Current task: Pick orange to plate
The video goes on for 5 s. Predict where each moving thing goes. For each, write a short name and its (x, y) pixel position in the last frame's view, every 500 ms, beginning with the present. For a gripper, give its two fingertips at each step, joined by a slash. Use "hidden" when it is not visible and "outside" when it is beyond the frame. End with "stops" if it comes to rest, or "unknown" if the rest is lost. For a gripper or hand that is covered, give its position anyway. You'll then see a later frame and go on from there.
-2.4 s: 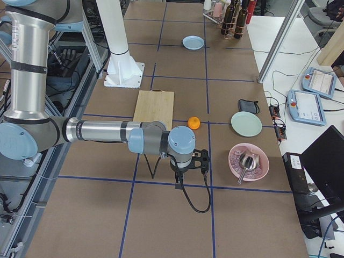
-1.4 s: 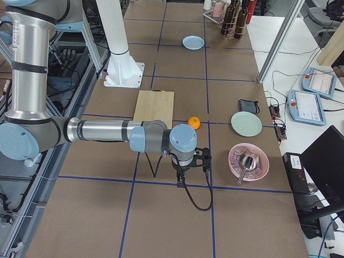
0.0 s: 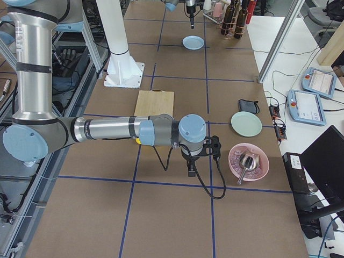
light blue plate: (193, 42) (193, 42) (193, 42) (193, 42) (193, 42) (197, 44) (202, 46) (202, 52) (198, 63) (195, 74) (194, 76)
robot's left gripper: (191, 23)/(191, 27) (190, 31)/(191, 36) (190, 34)/(190, 39) (190, 37)/(190, 39) (190, 37)/(190, 37) (196, 29)/(196, 29) (202, 34)/(202, 34) (196, 53)/(197, 53) (190, 64)/(191, 65) (188, 69)/(189, 69) (190, 66)/(192, 67)
robot's right gripper: (190, 152)/(191, 172) (190, 152)/(191, 172) (190, 152)/(191, 172) (190, 152)/(191, 171) (191, 150)/(192, 170) (193, 142)/(193, 162) (194, 135)/(194, 154) (198, 123)/(197, 140) (198, 117)/(197, 133) stops

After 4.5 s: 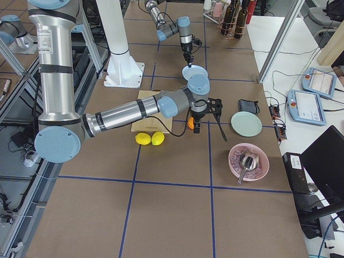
orange: (194, 123) (194, 123) (194, 123) (194, 123) (194, 123) (194, 122) (195, 119) (195, 117) (195, 112) (195, 99) (194, 85)
robot's left gripper: (188, 69)/(189, 69) (190, 66)/(192, 68) (194, 54)/(197, 57) (196, 40)/(199, 45) (199, 30)/(202, 35) (200, 27)/(204, 32) (200, 27)/(203, 32) (200, 26)/(203, 32) (204, 18)/(206, 24) (206, 5)/(206, 11) outside/(200, 0)
robot's right gripper: (197, 116)/(196, 131) (196, 116)/(196, 131) (195, 114)/(195, 128) (195, 108)/(196, 120) (194, 111)/(196, 122) (193, 115)/(195, 126) (193, 117)/(195, 128) (194, 118)/(195, 127) (196, 104)/(198, 113) (197, 87)/(199, 96) (194, 73)/(196, 81)

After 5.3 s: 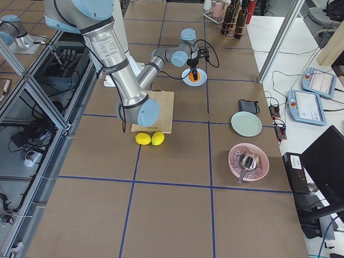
robot's right gripper: (195, 70)/(196, 77) (194, 72)/(196, 78) (194, 72)/(196, 78) (197, 65)/(199, 73) (199, 72)/(203, 81) (201, 101)/(207, 114) (195, 134)/(200, 150) (192, 156)/(197, 174) (190, 163)/(193, 182) (190, 166)/(192, 185) (191, 166)/(192, 185)

